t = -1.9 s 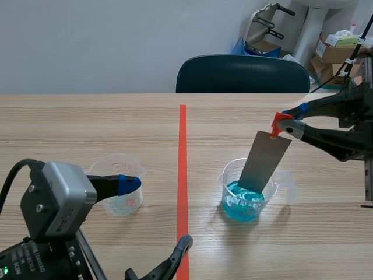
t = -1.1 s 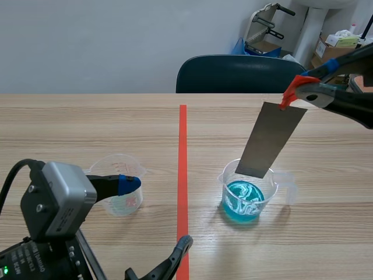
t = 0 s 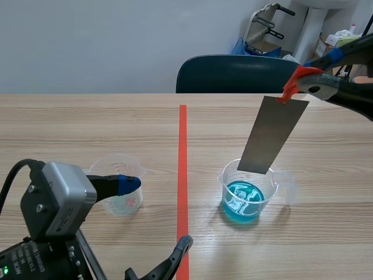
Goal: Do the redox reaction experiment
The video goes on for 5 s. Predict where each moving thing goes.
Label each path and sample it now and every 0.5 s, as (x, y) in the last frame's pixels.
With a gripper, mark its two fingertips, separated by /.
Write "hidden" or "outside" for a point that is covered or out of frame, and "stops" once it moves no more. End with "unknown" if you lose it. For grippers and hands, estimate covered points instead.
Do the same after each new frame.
robot's left gripper: (137, 187)/(183, 235) (137, 187)/(183, 235) (137, 187)/(183, 235) (137, 187)/(183, 235) (137, 187)/(183, 235) (137, 187)/(183, 235) (137, 187)/(183, 235) (137, 187)/(183, 234) (165, 189)/(165, 189) (205, 168)/(205, 168) (214, 166)/(214, 166)

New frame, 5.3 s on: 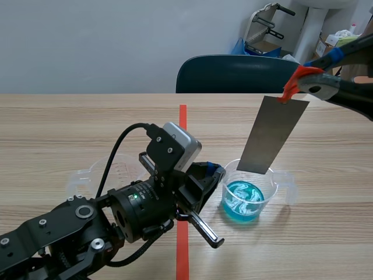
robot's left gripper: (219, 171)/(219, 171) (190, 173)/(190, 173) (99, 204)/(99, 204) (13, 239)/(13, 239) outside outside/(27, 207) outside/(24, 203) outside/(25, 198) stops

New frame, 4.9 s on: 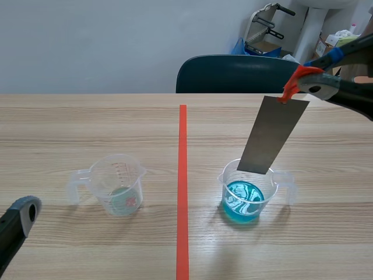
metal strip with red tape tab: (273, 131) (273, 131) (273, 131) (273, 131) (228, 124) (183, 118) (139, 111) (100, 123) (78, 130) (80, 129) (81, 129)
robot's right gripper: (311, 75)/(311, 73) (311, 75)/(311, 73) (311, 75)/(311, 73) (311, 75)/(311, 73) (291, 76)/(291, 74) (225, 66)/(225, 64) (126, 60)/(126, 58) (48, 74)/(48, 72) (38, 78)/(38, 76) (39, 79)/(39, 77) (41, 80)/(40, 77)

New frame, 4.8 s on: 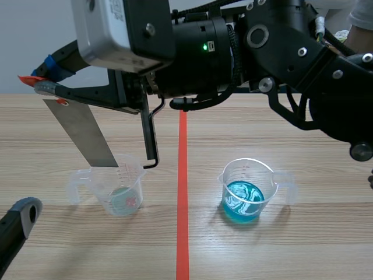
metal strip with red tape tab: (81, 129) (81, 129) (81, 129) (81, 129) (81, 129) (81, 129) (82, 129) (92, 142) (104, 162) (106, 168) (105, 170)
robot's right gripper: (40, 79)/(40, 77) (41, 80)/(40, 77) (41, 80)/(40, 77) (41, 80)/(40, 77) (41, 80)/(40, 77) (41, 80)/(40, 77) (41, 80)/(40, 77) (65, 94)/(65, 92) (83, 128)/(83, 127) (81, 137)/(81, 136) (75, 141)/(75, 140)

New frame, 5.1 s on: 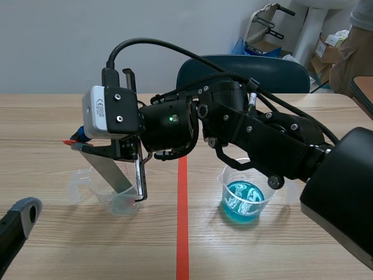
metal strip with red tape tab: (105, 170) (106, 194) stops
robot's left gripper: outside/(25, 199) outside/(25, 199) outside/(25, 199) outside/(25, 199) outside/(25, 199) outside/(25, 199) outside/(25, 199) outside/(25, 199) outside/(25, 199) outside/(25, 199) outside/(22, 192)
robot's right gripper: (75, 142)/(75, 141) (79, 190)/(73, 120) (79, 190)/(74, 120) (79, 190)/(74, 120) (79, 190)/(74, 120) (79, 190)/(74, 120) (79, 190)/(74, 120) (81, 190)/(75, 121) (81, 190)/(75, 121) (83, 191)/(80, 121) (147, 211)/(153, 136)

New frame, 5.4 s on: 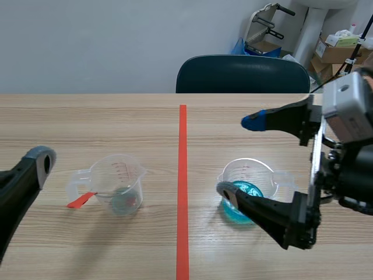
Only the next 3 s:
robot's left gripper: outside/(38, 149) outside/(57, 111) outside/(69, 108) outside/(68, 132) outside/(68, 129) (3, 81)/(74, 120) (3, 82)/(74, 120)
robot's right gripper: (225, 182)/(246, 124) (276, 181)/(317, 123) (297, 185)/(341, 121) (297, 190)/(341, 124) (297, 196)/(340, 128) stops

